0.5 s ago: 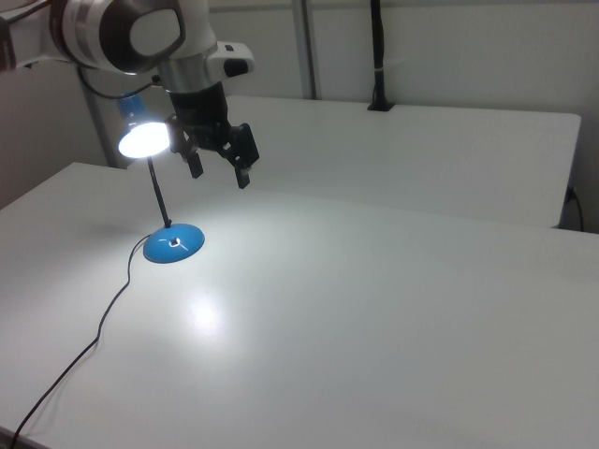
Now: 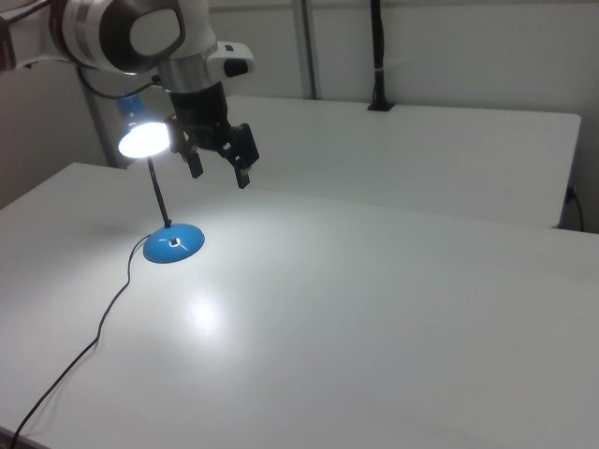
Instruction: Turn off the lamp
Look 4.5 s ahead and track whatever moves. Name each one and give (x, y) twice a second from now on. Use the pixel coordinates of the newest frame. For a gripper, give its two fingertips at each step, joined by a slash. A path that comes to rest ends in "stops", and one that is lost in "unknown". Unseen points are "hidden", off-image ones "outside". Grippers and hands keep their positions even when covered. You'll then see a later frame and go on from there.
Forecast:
gripper: (244, 185)/(202, 176) (233, 207)/(184, 205) (203, 234)/(184, 232) (179, 236)/(179, 235) (176, 238)/(176, 238) (178, 243)/(178, 243) (178, 243)/(177, 243) (177, 245)/(177, 244) (170, 259)/(169, 259) (200, 230)/(173, 224)

